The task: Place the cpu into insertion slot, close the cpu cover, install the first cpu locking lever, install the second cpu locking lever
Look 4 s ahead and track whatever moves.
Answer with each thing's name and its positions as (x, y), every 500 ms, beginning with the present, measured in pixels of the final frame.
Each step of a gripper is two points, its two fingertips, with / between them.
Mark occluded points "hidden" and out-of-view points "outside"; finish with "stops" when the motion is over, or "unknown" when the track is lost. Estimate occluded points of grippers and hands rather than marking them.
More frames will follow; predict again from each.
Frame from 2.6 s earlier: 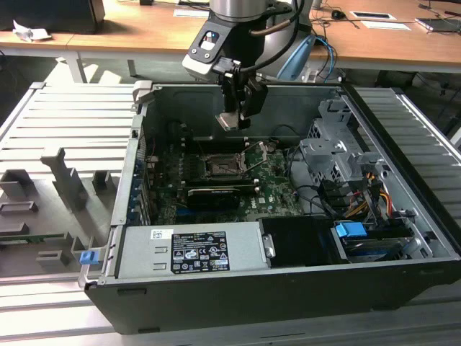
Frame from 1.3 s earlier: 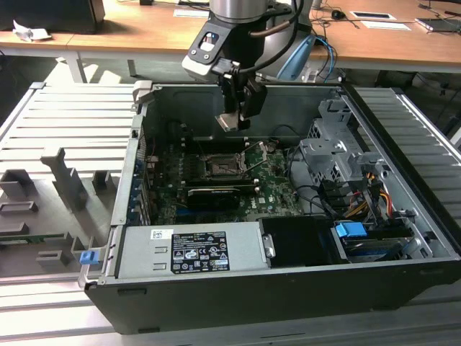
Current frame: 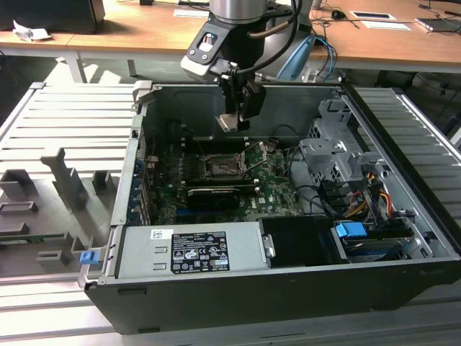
silver CPU chip: (231, 121) (231, 122) (231, 122) (231, 123) (231, 127) (230, 131) (229, 136) (229, 139) (229, 141)
gripper: (241, 132)/(231, 117) (241, 132)/(232, 117) (241, 133)/(232, 118) (241, 134)/(233, 119) (240, 138)/(233, 122) (239, 141)/(232, 126) (238, 148)/(233, 132) (237, 151)/(233, 136) (237, 152)/(233, 137)

